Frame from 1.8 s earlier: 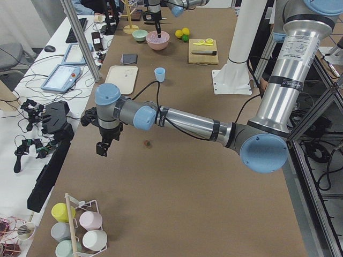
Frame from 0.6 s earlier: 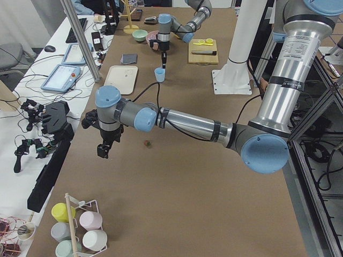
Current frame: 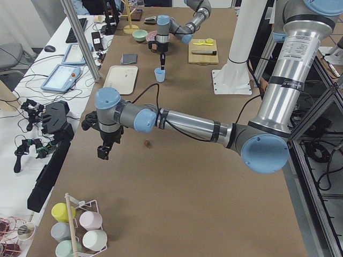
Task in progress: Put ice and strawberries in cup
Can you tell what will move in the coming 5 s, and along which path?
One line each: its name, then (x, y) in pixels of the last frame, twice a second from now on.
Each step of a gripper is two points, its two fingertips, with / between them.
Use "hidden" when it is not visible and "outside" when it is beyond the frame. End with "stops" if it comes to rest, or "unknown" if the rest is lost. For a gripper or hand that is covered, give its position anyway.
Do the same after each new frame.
red strawberry: (147, 143) (147, 143) (147, 143) (147, 143) (147, 143) (147, 143) (147, 143) (147, 143) (147, 143) (147, 143) (142, 127)
robot's left gripper: (106, 159)/(117, 144) (106, 158)/(117, 144) (103, 150)/(116, 136) (102, 147)/(116, 135) (116, 145)/(124, 132) (136, 134)/(141, 121) (143, 138)/(148, 126) (144, 145)/(149, 133) (144, 149)/(149, 138) (145, 148)/(148, 141) (143, 143)/(145, 138)
robot's right gripper: (161, 72)/(161, 71) (159, 72)/(158, 70) (156, 68)/(156, 64) (152, 58)/(152, 54) (148, 40)/(147, 37) (149, 32)/(148, 29) stops

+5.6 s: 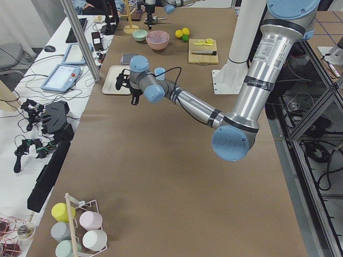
red strawberry: (135, 103) (146, 86) (157, 69) hidden hidden hidden hidden hidden hidden hidden hidden
robot's left gripper: (135, 106)/(137, 102) (152, 80)/(152, 76) (156, 71)/(156, 67) (157, 70)/(157, 66) (160, 71)/(160, 67) (158, 74)/(159, 64) (145, 78)/(148, 67) (123, 92)/(130, 83) (115, 126)/(124, 115) (116, 158)/(127, 144) (120, 171)/(128, 155)
robot's right gripper: (149, 32)/(148, 29) (149, 32)/(148, 29) (149, 32)/(148, 29) (149, 32)/(148, 29) (149, 32)/(148, 29) (149, 32)/(148, 29) (148, 29)/(147, 26) (149, 22)/(148, 18) (153, 10)/(152, 6) (155, 2)/outside (154, 0)/outside

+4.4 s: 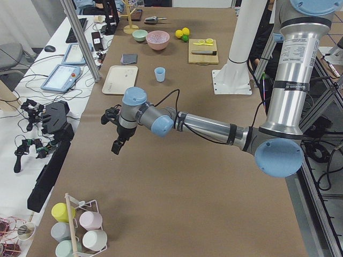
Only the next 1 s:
robot's left gripper: (116, 154)/(126, 141) (120, 169)/(128, 153) (125, 177)/(132, 159)

